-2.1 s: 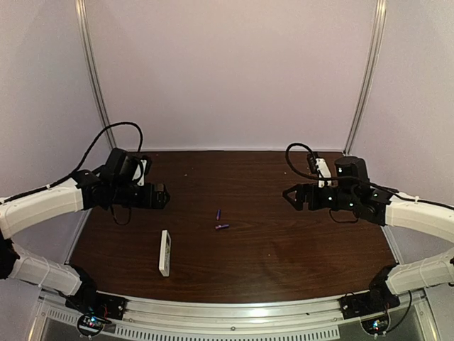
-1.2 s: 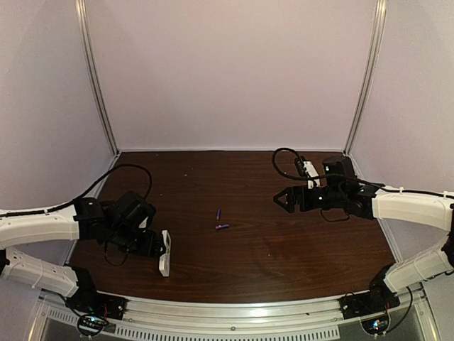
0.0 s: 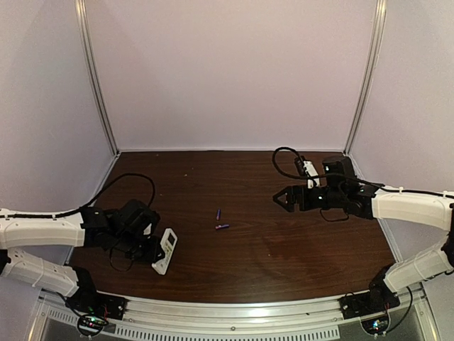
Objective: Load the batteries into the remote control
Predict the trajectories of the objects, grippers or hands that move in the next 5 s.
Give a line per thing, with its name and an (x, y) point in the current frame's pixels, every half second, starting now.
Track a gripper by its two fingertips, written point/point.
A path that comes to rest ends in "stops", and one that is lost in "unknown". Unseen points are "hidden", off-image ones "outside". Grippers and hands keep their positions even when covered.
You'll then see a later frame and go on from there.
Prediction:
white remote control: (165, 251) (193, 225) (225, 215) (233, 208) (237, 211) (236, 212) (237, 213) (244, 210) (249, 209) (248, 215) (249, 211)
white battery cover: hidden hidden hidden hidden (220, 215) (218, 215) (220, 216) (226, 216) (229, 218) (228, 225) (228, 223)
robot's left gripper: (160, 255)/(164, 255) (193, 224)/(196, 226) (213, 214)/(216, 220) (219, 210)/(221, 215) (225, 212)/(226, 217) (226, 212)/(227, 217) (220, 200)/(228, 233) (203, 191)/(217, 222) (218, 208)/(222, 226) (230, 224)/(229, 231) (232, 226)/(232, 228)
robot's right gripper: (274, 198)/(293, 196) (270, 195)/(283, 200) (273, 190)/(281, 203) (266, 190)/(269, 208) (255, 196)/(257, 211) (250, 206)/(251, 212) (252, 209)/(252, 212) (259, 194)/(260, 196) (266, 201)/(267, 200) (265, 209)/(264, 207) (264, 206)/(263, 199)

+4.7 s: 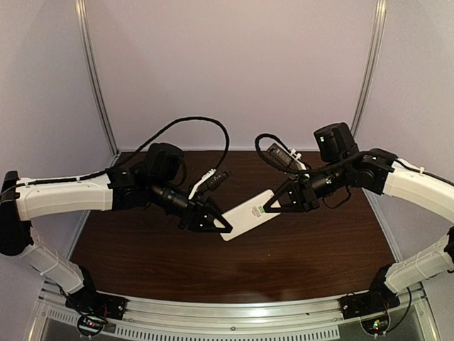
white remote control: (248, 215) (250, 207) (255, 185) (259, 182) (265, 180) (269, 179) (271, 180) (272, 180) (274, 179) stops
white battery cover: (227, 226) (230, 221) (237, 203) (243, 201) (250, 196) (254, 194) (256, 194) (257, 194) stops
robot's left gripper: (231, 227)/(231, 230) (234, 221)/(233, 224) (241, 202)/(241, 203) (248, 199)/(248, 200) (245, 191)/(248, 192) (244, 198)/(250, 194) (251, 195)/(256, 191) (257, 192)/(261, 188) stops
robot's right gripper: (265, 209)/(264, 207) (268, 187)/(269, 182) (267, 173)/(267, 176) (264, 170)/(264, 172) (267, 170)/(267, 172) (274, 169)/(275, 171) (275, 171)/(276, 173) (275, 172)/(277, 174) (277, 171)/(279, 172) (279, 168)/(281, 170) (280, 168)/(282, 170)

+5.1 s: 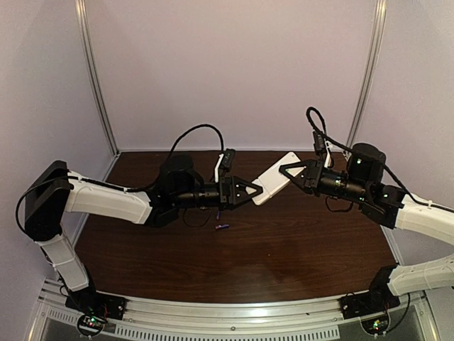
white remote control: (276, 178) (279, 180) (280, 181) (281, 180) (282, 179) (298, 171) (301, 178) (311, 179) (306, 193) (301, 200) (290, 207)
white battery cover: (259, 192) (262, 194) (264, 194) (265, 193) (266, 191) (254, 198) (323, 285) (338, 268) stops
robot's left gripper: (258, 194)/(262, 190) (257, 197)/(261, 194) (257, 199)/(260, 196) (258, 198)/(260, 196) (260, 194)/(261, 193) (251, 188)/(252, 188) (198, 193)/(199, 191) (207, 209)/(220, 214) (210, 201)/(220, 205) (212, 208)/(221, 212) (248, 193)/(254, 199)
robot's right gripper: (280, 169)/(282, 170) (283, 171)/(285, 173) (284, 171)/(286, 173) (286, 171)/(288, 172) (287, 171)/(289, 172) (303, 161)/(305, 163) (305, 170)/(307, 171) (315, 171)/(318, 173) (310, 185)/(312, 187) (305, 189)/(307, 191) (292, 202)/(293, 203)

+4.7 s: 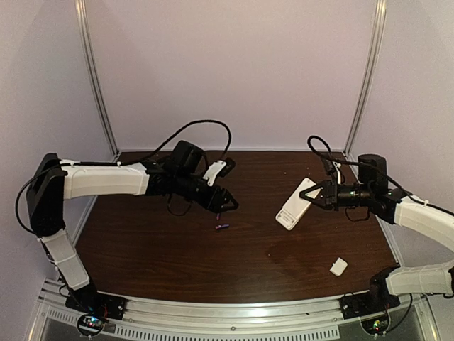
white remote control: (298, 204) (282, 209) (275, 210) (275, 202) (275, 194) (287, 193) (297, 198) (300, 205) (302, 205) (301, 206) (295, 210)
purple battery: (222, 227) (222, 227) (222, 227) (222, 227) (222, 227) (222, 227) (222, 227) (222, 227) (222, 227) (222, 231) (236, 226)
robot's left gripper: (229, 202)/(237, 207) (256, 198)/(259, 203) (266, 216)/(267, 219) (269, 212)/(268, 212) (271, 201)/(271, 201) (237, 186)/(245, 189) (223, 198)/(229, 206) (226, 218)/(229, 224) (225, 224)/(227, 229) (226, 230)/(227, 232) (233, 214)/(233, 216)
robot's right gripper: (300, 195)/(301, 196) (283, 201)/(283, 201) (274, 201)/(274, 201) (274, 192)/(274, 194) (274, 184)/(274, 185) (284, 183)/(284, 184) (296, 192)/(297, 193) (300, 197)/(301, 199) (300, 197)/(301, 199) (300, 197)/(301, 199) (296, 202)/(297, 204)

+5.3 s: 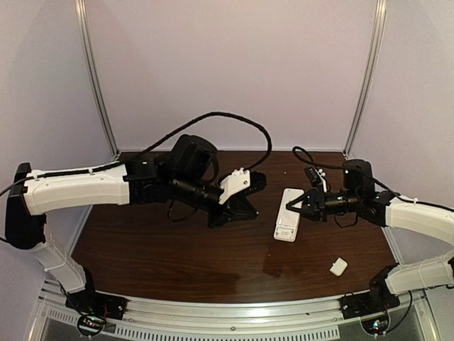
white remote control: (289, 215) (277, 217) (275, 218) (274, 218) (274, 217) (273, 216) (273, 215) (273, 215) (273, 214) stops
purple battery: (252, 215) (273, 236) (273, 236) (270, 237) (270, 237) (270, 237) (269, 235) (269, 236) (268, 234) stops
robot's left gripper: (255, 214)/(255, 217) (276, 234)/(276, 237) (279, 233)/(279, 236) (277, 235)/(277, 238) (276, 233)/(276, 238) (274, 233)/(273, 246) (271, 228)/(272, 253) (257, 198)/(269, 229) (239, 213)/(256, 222) (258, 225)/(274, 229) (264, 227)/(279, 232)
robot's right gripper: (287, 207)/(288, 209) (275, 209)/(276, 211) (272, 210)/(273, 212) (272, 210)/(273, 211) (272, 209)/(273, 211) (271, 208)/(272, 210) (271, 206)/(272, 208) (270, 208)/(271, 210) (270, 205)/(271, 207) stops

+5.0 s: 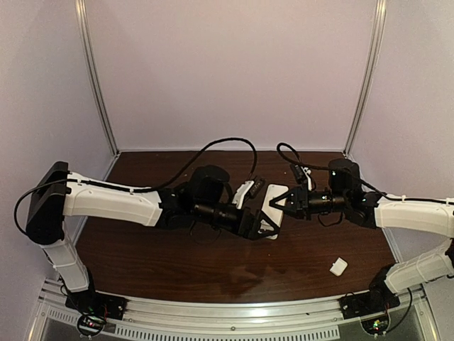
white remote control: (272, 212) (272, 212) (273, 212) (273, 210) (273, 209) (280, 203) (294, 202) (296, 205) stops
purple battery: (267, 231) (267, 232) (268, 231) (268, 230) (268, 229) (274, 223) (287, 220) (289, 224) stops
robot's left gripper: (264, 227)/(279, 232) (266, 229)/(277, 232) (266, 229)/(273, 230) (268, 231)/(276, 234) (269, 231)/(274, 233) (258, 226)/(271, 230) (212, 196)/(226, 200) (212, 195)/(224, 203) (209, 200)/(219, 207) (205, 207)/(213, 213) (206, 212)/(213, 218)
robot's right gripper: (270, 204)/(271, 206) (270, 204)/(271, 206) (270, 204)/(271, 206) (271, 201)/(272, 203) (271, 200)/(271, 202) (278, 194)/(279, 195) (295, 194)/(296, 196) (295, 197)/(296, 199) stops

